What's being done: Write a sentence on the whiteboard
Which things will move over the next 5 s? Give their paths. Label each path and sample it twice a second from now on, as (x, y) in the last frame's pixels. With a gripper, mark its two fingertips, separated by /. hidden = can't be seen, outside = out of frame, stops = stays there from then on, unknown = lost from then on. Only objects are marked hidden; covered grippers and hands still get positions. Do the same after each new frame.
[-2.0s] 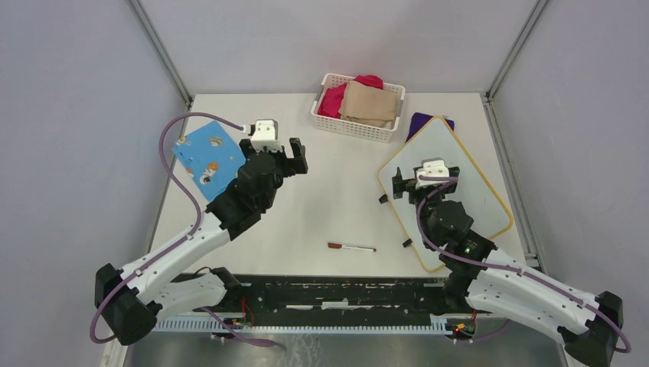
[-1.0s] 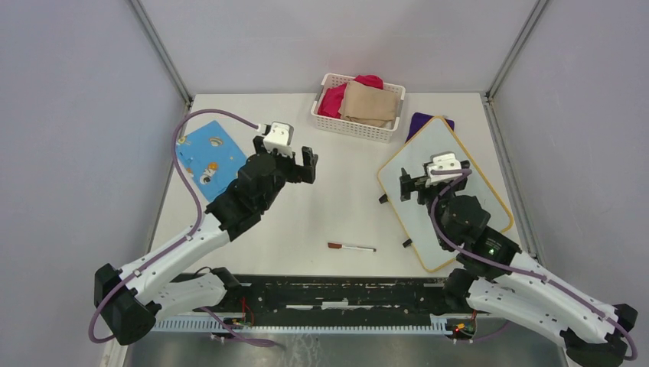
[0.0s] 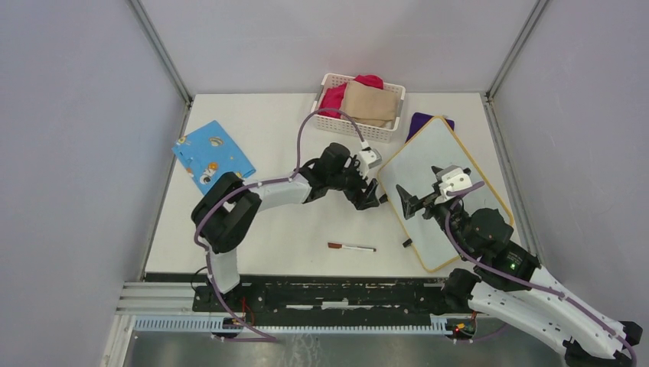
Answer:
yellow-framed whiteboard: (442, 194) (442, 194) (442, 194) (441, 193) (440, 192) (429, 187) (408, 168) (375, 158) (351, 155) (346, 156) (345, 156)
robot's left gripper: (368, 188)/(379, 204) (377, 185)/(386, 200) (382, 191)/(388, 204) (383, 195)/(387, 201) (385, 197)/(386, 199) (372, 194)/(374, 196) (349, 187)/(352, 189) (325, 190)/(329, 191) (311, 199)/(314, 199) stops
robot's right gripper: (396, 185)/(429, 167) (400, 186)/(432, 166) (407, 183)/(441, 164) (408, 182)/(443, 164) (409, 182)/(444, 164) (409, 182)/(444, 164) (408, 181)/(443, 164) (407, 181)/(441, 164) (403, 181)/(437, 166) (406, 180)/(441, 169) (404, 183)/(438, 172)

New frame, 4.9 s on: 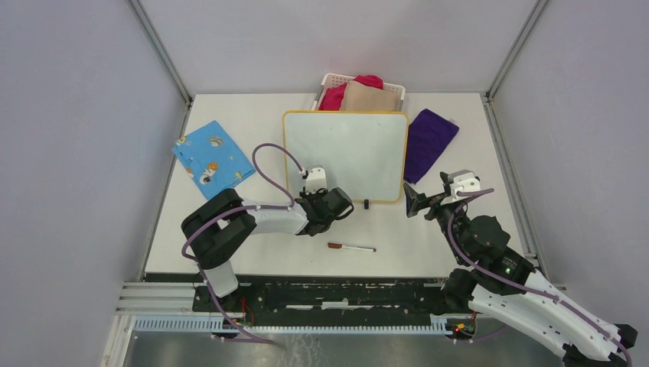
robot's left gripper: (314, 203)/(317, 202) (306, 210)/(327, 206) (300, 203)/(327, 201) (294, 177)/(323, 185) (283, 180)/(312, 189) (277, 181)/(306, 190) stops
robot's right gripper: (404, 183)/(438, 172) (403, 185)/(436, 174) (388, 196)/(419, 184) (370, 223)/(393, 213) (364, 224)/(386, 217) (362, 215)/(382, 211) (362, 210)/(378, 207) (362, 206)/(371, 204) stops

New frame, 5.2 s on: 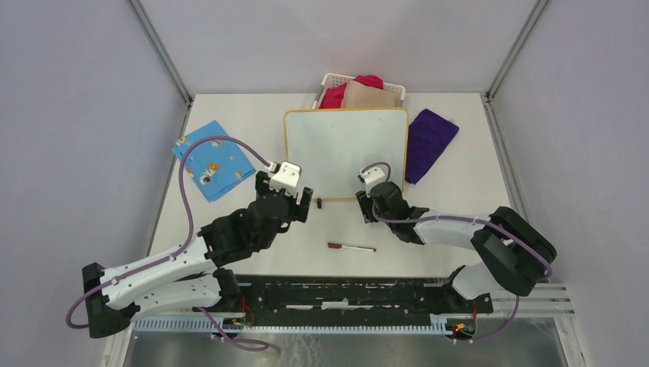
white marker pen: (352, 246) (352, 246) (352, 246) (352, 246) (352, 246) (352, 246) (352, 245) (357, 239) stops
red marker cap: (335, 245) (335, 245) (335, 245) (335, 245) (335, 245) (335, 245) (335, 243) (343, 230) (349, 224) stops
robot's left gripper: (279, 183)/(307, 193) (275, 182)/(306, 192) (297, 158)/(328, 172) (263, 156)/(293, 160) (291, 163)/(310, 166) (293, 169)/(311, 182) (290, 170)/(309, 183) (291, 171)/(310, 184) stops
robot's right gripper: (362, 207)/(374, 201) (359, 216)/(376, 202) (359, 211)/(380, 193) (360, 214)/(382, 198) (355, 241)/(371, 220) (356, 248)/(366, 230) (357, 247)/(364, 236) (366, 243)/(368, 241) (366, 246)/(374, 240) (360, 242)/(369, 233) (359, 239)/(364, 234)

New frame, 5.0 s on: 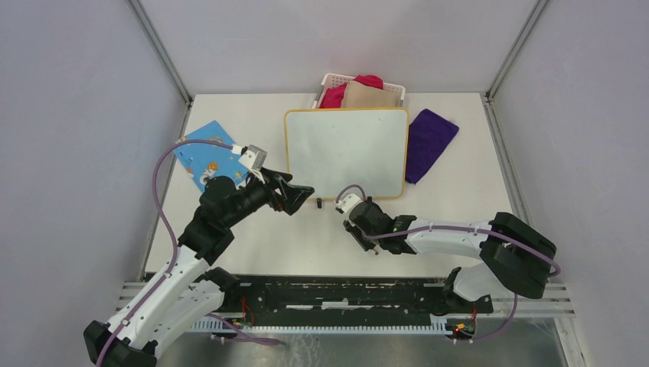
white marker pen: (360, 238) (360, 235) (358, 222) (355, 208) (353, 202) (353, 202) (352, 203) (350, 204) (346, 206) (343, 214) (342, 220)
red marker cap: (347, 225) (346, 222) (347, 208) (347, 191) (347, 184) (347, 184) (347, 185) (344, 187) (341, 189) (337, 196) (334, 200)
robot's left gripper: (293, 176)/(313, 188) (293, 176)/(313, 188) (294, 176)/(314, 188) (316, 167)/(332, 176) (340, 177)/(357, 185) (347, 176)/(359, 182) (350, 179)/(359, 184) (354, 183)/(356, 184) (352, 187)/(354, 188) (346, 198)/(347, 200) (342, 200)/(342, 202)
robot's right gripper: (359, 239)/(363, 235) (361, 237)/(361, 237) (357, 221)/(357, 221) (354, 206)/(354, 206) (353, 201)/(353, 201) (353, 202)/(353, 202) (352, 202)/(352, 202) (352, 202)/(352, 202) (342, 216)/(355, 196) (335, 224)/(339, 206) (330, 224)/(331, 214)

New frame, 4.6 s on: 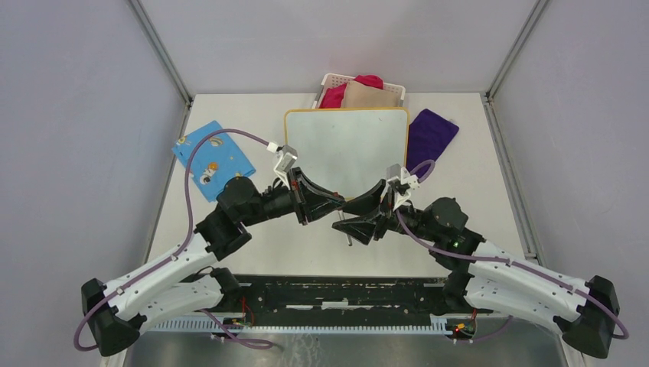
white marker pen: (343, 219) (341, 220) (342, 224) (347, 231) (358, 224) (372, 218) (385, 212) (387, 212) (387, 212) (386, 212) (379, 209)
red marker cap: (336, 199) (334, 201) (333, 205) (330, 199) (311, 182) (287, 182) (265, 183) stops
robot's left gripper: (344, 199)/(345, 201) (341, 200)/(342, 202) (339, 201)/(340, 204) (337, 197)/(338, 200) (305, 170)/(307, 171) (257, 180)/(260, 179) (261, 182)/(264, 181) (264, 185)/(266, 184) (261, 183)/(266, 182) (256, 184)/(269, 179) (240, 157)/(261, 148)
robot's right gripper: (333, 224)/(336, 207) (329, 222)/(330, 216) (331, 220)/(331, 220) (337, 227)/(337, 227) (352, 210)/(352, 210) (371, 208)/(371, 208) (377, 207)/(378, 206) (380, 208)/(380, 208) (380, 208)/(380, 208) (379, 208)/(379, 208) (374, 206)/(374, 205)

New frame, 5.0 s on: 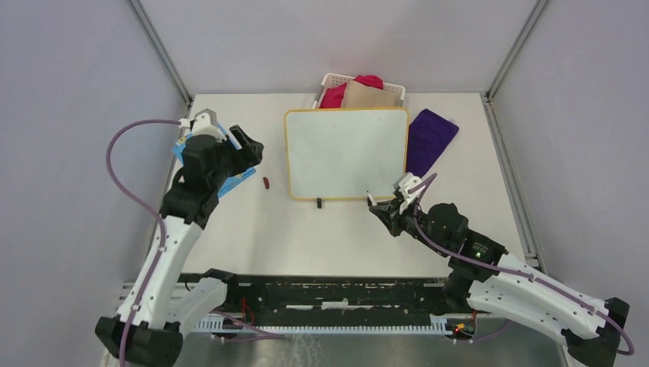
white marker pen: (378, 209) (359, 202) (349, 210) (344, 214) (341, 216) (341, 216) (341, 217) (336, 207) (329, 183) (309, 157) (289, 135)
robot's left gripper: (240, 154)/(262, 145) (274, 139)/(292, 143) (324, 178)/(332, 200) (329, 188)/(335, 208) (335, 196)/(337, 213) (337, 202)/(338, 212) (338, 205)/(338, 208) (336, 203)/(336, 204) (318, 173)/(318, 174) (288, 148)/(289, 149) (260, 129)/(261, 129)
robot's right gripper: (372, 205)/(372, 205) (352, 200)/(352, 199) (339, 209)/(339, 209) (333, 212)/(333, 212) (333, 213)/(333, 213) (332, 214)/(332, 214) (332, 214)/(332, 214) (332, 223)/(336, 205) (346, 214)/(358, 185) (332, 201)/(347, 178) (325, 179)/(332, 153)

